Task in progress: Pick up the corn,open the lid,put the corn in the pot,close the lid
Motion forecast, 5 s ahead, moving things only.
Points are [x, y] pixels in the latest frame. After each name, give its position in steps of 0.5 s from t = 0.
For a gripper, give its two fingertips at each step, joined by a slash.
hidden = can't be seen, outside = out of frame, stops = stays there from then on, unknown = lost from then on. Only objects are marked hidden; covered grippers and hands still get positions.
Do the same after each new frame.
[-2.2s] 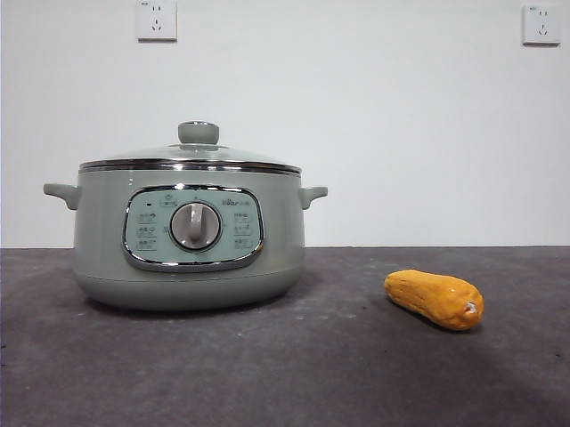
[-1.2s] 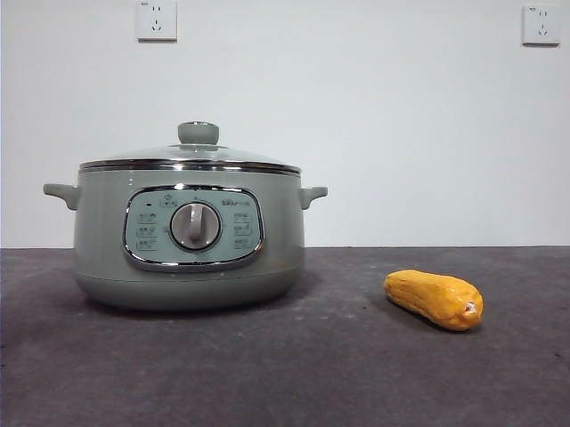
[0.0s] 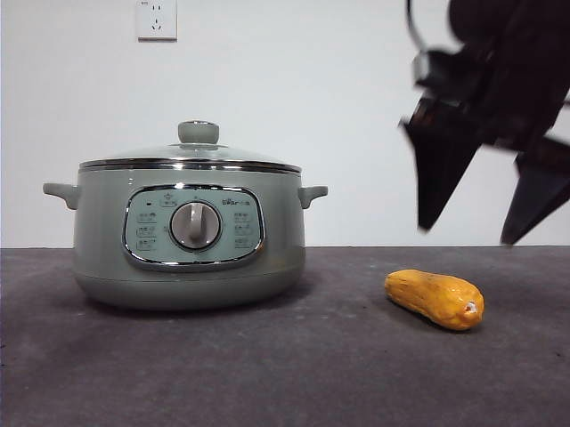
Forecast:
yellow corn cob: [435, 300] [435, 300] [433, 299] [445, 213] [491, 50] [522, 11] [522, 12] [507, 8] [399, 1] [262, 38] hidden
glass pot lid with knob: [191, 154] [191, 154] [191, 154] [191, 154] [191, 154] [191, 154] [189, 152] [163, 96] hidden hidden hidden
left gripper: outside outside outside outside [129, 85]/[188, 57] [175, 131]/[225, 126] [177, 134]/[219, 133] [175, 129]/[214, 129] outside outside outside
right gripper: [424, 230]/[506, 245] [396, 275]/[465, 277] [407, 290]/[451, 285] [424, 202]/[458, 196] [446, 68]/[485, 63] outside outside outside outside [199, 58]/[231, 67] [196, 118]/[227, 126]

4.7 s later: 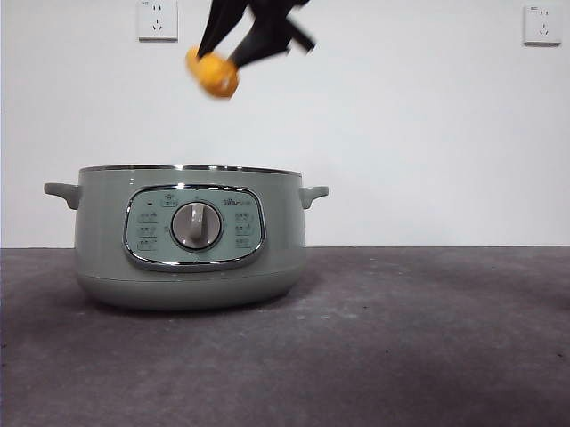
glass pot lid with knob: hidden hidden hidden hidden hidden [68, 2] [143, 49] [191, 126] [185, 151] stops
left gripper: outside outside outside outside outside outside outside [180, 103]/[218, 100] [176, 132]/[214, 133] stops
right gripper: [199, 58]/[231, 67] [194, 172]/[224, 179] [175, 214]/[225, 222] [166, 165]/[228, 174] [200, 0]/[265, 10] outside outside outside outside outside outside

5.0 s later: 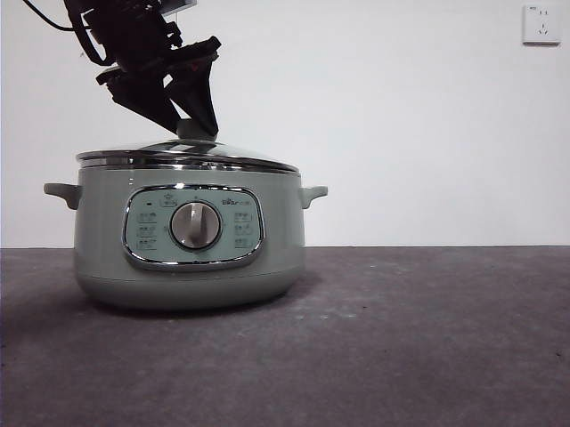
left gripper: [178, 133]/[216, 134] [175, 132]/[213, 132] [177, 132]/[215, 130] [180, 135]/[217, 133] [177, 137]/[215, 137] [134, 71]/[184, 53] [106, 29]/[164, 0] outside outside outside outside

